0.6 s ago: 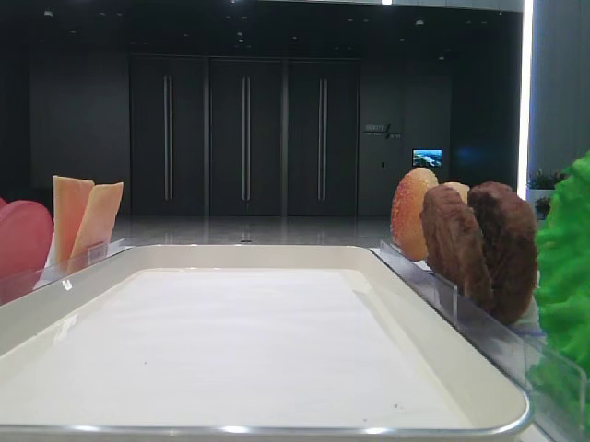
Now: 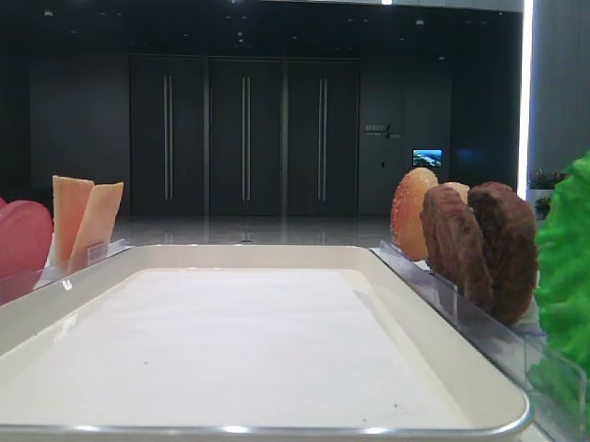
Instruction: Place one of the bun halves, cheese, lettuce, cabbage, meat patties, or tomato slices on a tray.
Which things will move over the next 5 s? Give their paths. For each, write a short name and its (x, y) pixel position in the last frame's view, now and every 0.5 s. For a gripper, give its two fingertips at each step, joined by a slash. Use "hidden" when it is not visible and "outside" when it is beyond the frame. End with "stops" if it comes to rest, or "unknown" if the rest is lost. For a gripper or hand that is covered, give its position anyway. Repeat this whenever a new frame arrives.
flat bun half with pale cut face: hidden hidden hidden hidden hidden hidden hidden (45, 155) (198, 161) (263, 247) (250, 274)
black robot gripper: outside outside outside outside outside outside outside (51, 108)/(36, 113) (205, 124)/(166, 130) (266, 208)/(224, 217) (265, 232)/(198, 251)

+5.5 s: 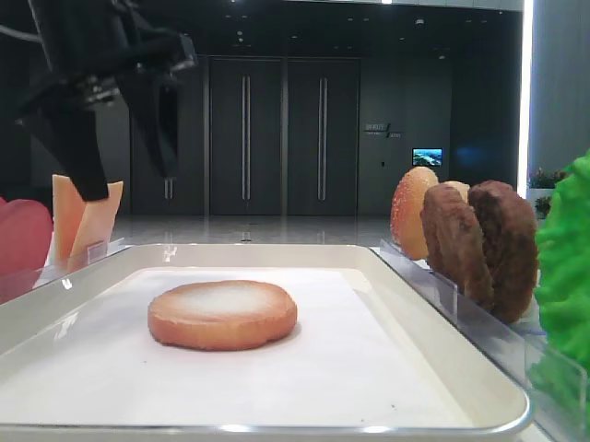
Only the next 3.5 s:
black robot gripper: (170, 177)/(96, 199) (78, 126)/(16, 139) outside outside outside outside outside outside

